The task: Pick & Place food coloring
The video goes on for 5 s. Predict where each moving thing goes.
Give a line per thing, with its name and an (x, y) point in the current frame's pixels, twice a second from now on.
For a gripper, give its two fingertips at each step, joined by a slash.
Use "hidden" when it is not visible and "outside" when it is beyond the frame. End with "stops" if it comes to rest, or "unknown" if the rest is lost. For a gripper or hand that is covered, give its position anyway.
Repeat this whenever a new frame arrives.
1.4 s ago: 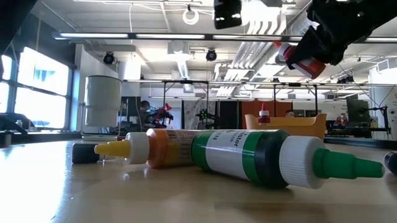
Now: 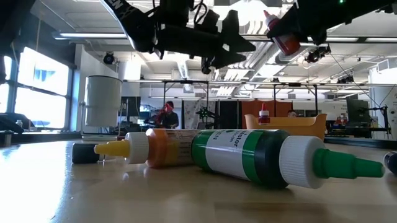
red food coloring bottle: (282, 35) (279, 26) (276, 18) (273, 12) (270, 12) (270, 17) (257, 47) (258, 72) (259, 98) (260, 118) (258, 119)
robot's left gripper: (247, 59)/(256, 49) (259, 16)/(262, 2) outside outside outside outside (262, 32)/(266, 29) (255, 70)/(259, 68) (265, 103)/(270, 103) (261, 113)/(267, 113) (256, 113)/(266, 114)
robot's right gripper: (267, 36)/(270, 38) (263, 32)/(265, 35) (260, 2)/(260, 9) (256, 4)/(255, 10) (253, 4)/(253, 10) (254, 16)/(254, 20) (262, 45)/(267, 48) (283, 60)/(288, 63) stops

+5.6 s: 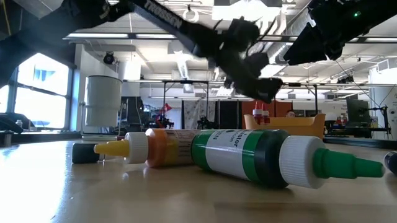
yellow food coloring bottle: (169, 148) (169, 148) (169, 148) (169, 148) (169, 148) (169, 148) (169, 148) (169, 148) (169, 148) (169, 148) (177, 149)
green food coloring bottle: (273, 159) (273, 159) (273, 159) (273, 159) (273, 159) (273, 159) (273, 159) (273, 159) (273, 159) (273, 159) (282, 160)
robot's left gripper: (260, 98)/(269, 101) (187, 40)/(192, 41) (147, 38)/(147, 33) (124, 68)/(116, 56) (116, 62)/(103, 51) (124, 56)/(113, 46) (129, 46)/(116, 33) (123, 47)/(108, 30) (116, 69)/(101, 56) (135, 128)/(127, 127) (162, 157)/(160, 158)

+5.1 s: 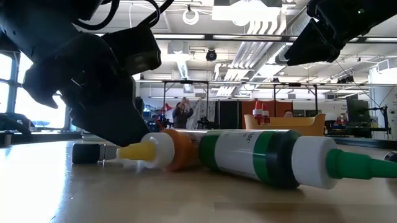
yellow food coloring bottle: (179, 149) (178, 149) (177, 149) (176, 149) (180, 148) (186, 147) (187, 147) (189, 147) (200, 109) (217, 45) (219, 66)
small dark bottle with white cap: (95, 153) (95, 153) (95, 153) (95, 153) (95, 153) (94, 153) (91, 153) (87, 154) stops
robot's left gripper: (164, 157)/(163, 158) (164, 160)/(164, 163) (170, 155)/(172, 156) (181, 132)/(186, 128) (157, 129)/(159, 121) (154, 159)/(161, 161) (158, 157)/(164, 161) (163, 147)/(168, 151) (179, 125)/(181, 128) (192, 42)/(191, 44) (206, 61)/(203, 66)
robot's right gripper: (285, 57)/(287, 62) (278, 43)/(281, 51) (278, 42)/(281, 51) (278, 42)/(281, 51) (277, 41)/(280, 49) (276, 38)/(279, 46) (275, 36)/(277, 43) (275, 35)/(278, 44) (275, 34)/(277, 44) (270, 7)/(271, 21) (268, 14)/(269, 27)

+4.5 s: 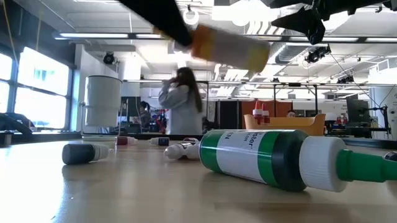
yellow food coloring bottle: (217, 45) (219, 66) (220, 82) (220, 82) (232, 80) (240, 79) (241, 80) (241, 82) (244, 89) (256, 76) (266, 34)
robot's left gripper: (192, 42)/(191, 44) (206, 61)/(203, 66) (207, 72)/(203, 77) (210, 72)/(207, 77) (221, 70)/(219, 76) (231, 69)/(229, 74) (226, 72)/(223, 77) (227, 73)/(224, 78) (231, 70)/(229, 78) (207, 43)/(209, 55) (211, 15)/(216, 7)
robot's right gripper: (270, 7)/(271, 21) (268, 14)/(269, 27) (266, 19)/(264, 32) (259, 30)/(261, 40) (245, 78)/(246, 77) (235, 90)/(237, 88) (234, 84)/(236, 82) (236, 86)/(237, 86) (242, 95)/(242, 96) (251, 93)/(254, 93) (264, 24)/(265, 28)

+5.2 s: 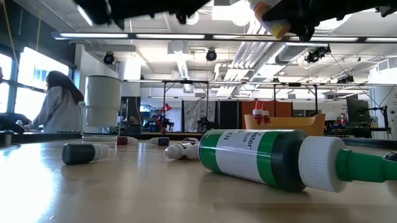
yellow food coloring bottle: (269, 15) (249, 24) (244, 13) (238, 9) (237, 11) (238, 15) (238, 19) (238, 20) (238, 21) stops
robot's left gripper: outside (226, 44)/(229, 31) (226, 8)/outside outside (231, 10)/outside (231, 8)/outside (232, 22)/(235, 5) (239, 11)/outside (254, 17)/(258, 3) (255, 14)/(257, 4) (253, 10)/outside
robot's right gripper: (262, 19)/(263, 23) (239, 26)/(240, 31) (236, 17)/(238, 22) (228, 11)/(229, 18) (228, 11)/(229, 16) (228, 16)/(228, 22) (228, 20)/(228, 26) (228, 22)/(228, 28) (228, 22)/(228, 28) (228, 25)/(229, 31) (228, 27)/(229, 32)

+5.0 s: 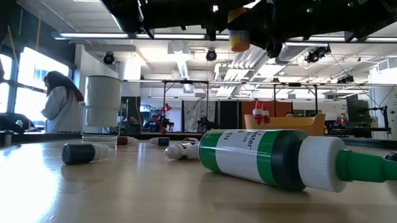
yellow food coloring bottle: (238, 24) (238, 25) (238, 24) (238, 25) (238, 30) (231, 58) (255, 92) (256, 110) (253, 112) (252, 116) (255, 126)
robot's left gripper: (253, 10)/outside (252, 15)/(255, 5) (253, 12)/(255, 3) (253, 11)/(255, 4) (249, 19)/(253, 12) (241, 51)/(247, 48) (267, 84)/(274, 84) (259, 100)/(267, 100) (256, 102)/(264, 102) (255, 107)/(264, 107) (254, 107)/(264, 107)
robot's right gripper: (228, 27)/(229, 32) (228, 29)/(229, 33) (228, 28)/(229, 33) (228, 30)/(229, 34) (229, 38)/(232, 45) (276, 64)/(280, 67) (290, 48)/(294, 55) (291, 48)/(294, 55) (291, 48)/(294, 55) (291, 69)/(297, 73) (281, 90)/(288, 92)

